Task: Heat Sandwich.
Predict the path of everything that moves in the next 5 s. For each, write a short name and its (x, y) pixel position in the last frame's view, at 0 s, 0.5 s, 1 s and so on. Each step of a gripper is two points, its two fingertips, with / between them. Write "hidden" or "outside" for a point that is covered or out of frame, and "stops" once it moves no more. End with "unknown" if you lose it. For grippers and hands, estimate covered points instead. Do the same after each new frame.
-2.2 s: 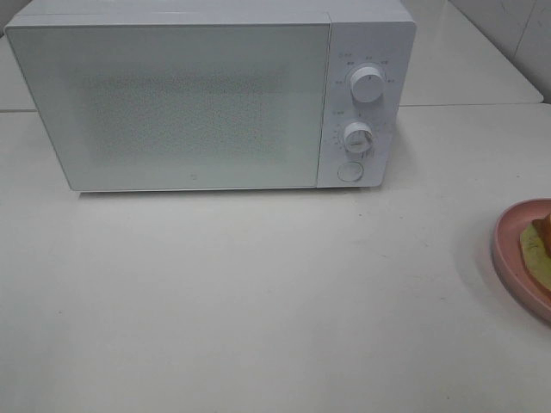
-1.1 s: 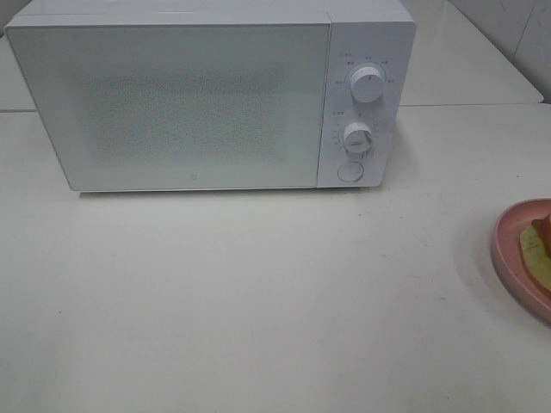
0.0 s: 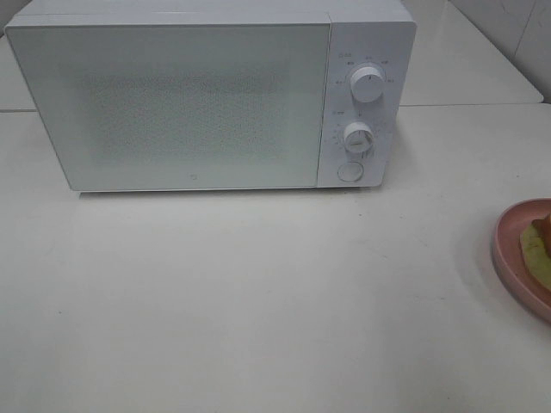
black robot gripper: outside outside (529, 112)/(534, 112) (506, 138)/(511, 138) (459, 180)/(463, 180) (421, 214)/(425, 214) (411, 225)/(415, 225) (419, 223)/(422, 224) (426, 220)/(428, 223) (428, 222)/(428, 225) (415, 221)/(415, 225)

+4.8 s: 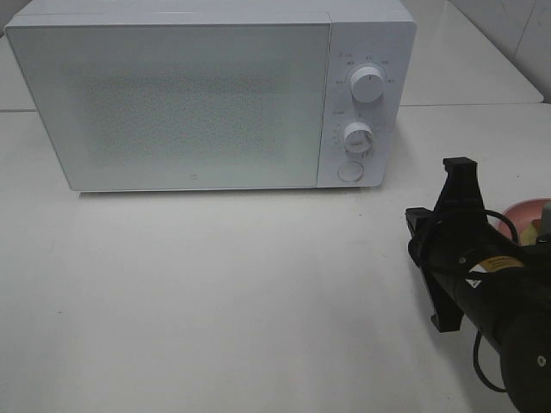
white microwave door: (179, 108) (179, 108) (179, 108) (179, 108) (179, 108) (178, 112) (164, 138) (118, 182) (98, 200) stops
black robot gripper: (427, 225)/(427, 229) (397, 213)/(397, 216) (372, 194)/(372, 197) (360, 180)/(360, 183) (352, 172)/(352, 175) (350, 170)/(350, 173) (349, 169)/(349, 172) (349, 168)/(349, 172) (349, 168)/(349, 171) (350, 167)/(350, 170) (353, 161)/(353, 164)

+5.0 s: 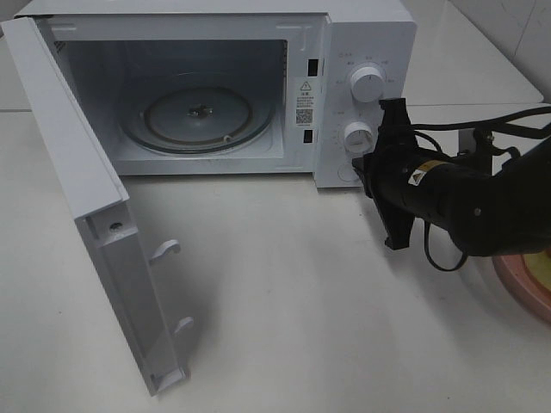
black robot gripper: (353, 161)/(353, 164) (363, 200)/(365, 203) (394, 255)/(399, 254) (430, 296)/(454, 283) (429, 309)/(493, 269) (469, 285)/(532, 252) (480, 283)/(541, 252) (472, 294)/(533, 265) (473, 306)/(528, 279) (499, 300)/(516, 289) (504, 297)/(513, 289)

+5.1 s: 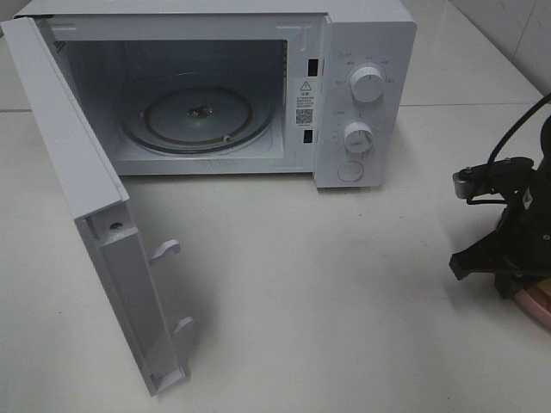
pink plate with sandwich: (549, 262) (549, 264) (549, 268) (546, 272) (533, 272) (516, 255) (486, 234) (440, 226) (393, 218) (367, 217) (343, 216)
black robot gripper: (504, 297)/(513, 289) (508, 300)/(517, 293) (512, 309)/(521, 301) (511, 325)/(520, 315) (507, 338)/(515, 327) (509, 323)/(515, 311) (499, 306)/(504, 293) (470, 294)/(474, 281) (441, 282)/(445, 269) (427, 278)/(430, 265) (416, 267)/(418, 254)

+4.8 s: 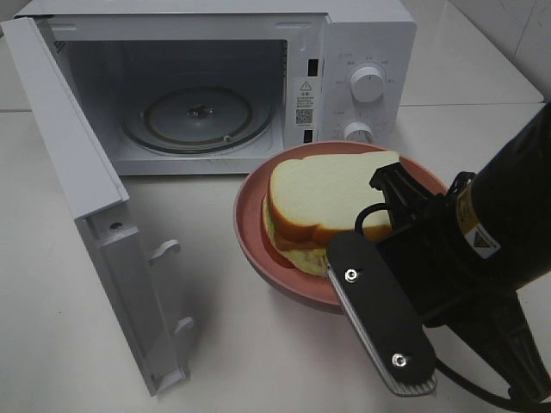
pink plate with sandwich: (344, 222) (342, 208) (322, 203) (293, 191) (254, 177) (223, 165) (212, 153) (207, 138) (202, 124) (198, 114) (203, 112)
black robot gripper: (415, 277)/(418, 264) (416, 252)/(418, 240) (399, 246)/(401, 234) (364, 230)/(366, 219) (315, 214)/(317, 203) (274, 200)/(276, 190) (253, 187)/(255, 178) (238, 172)/(240, 162) (226, 158)/(227, 149) (217, 150)/(218, 141) (223, 148)/(224, 139)

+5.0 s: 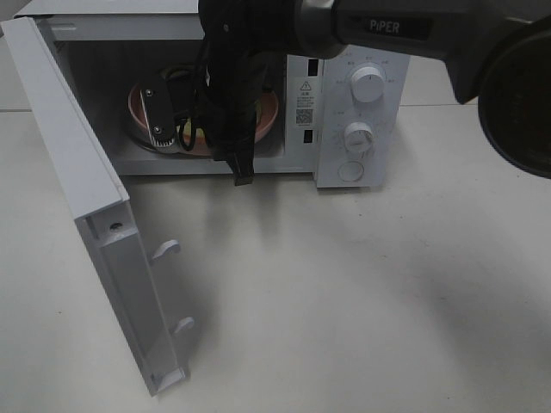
black robot gripper: (223, 148)/(224, 139) (221, 154)/(223, 134) (219, 157)/(220, 126) (219, 157)/(220, 120) (226, 163)/(227, 123) (247, 181)/(249, 138) (268, 199)/(271, 154) (306, 228)/(311, 179) (356, 258)/(367, 206) (457, 294)/(475, 242) (525, 316)/(548, 265)

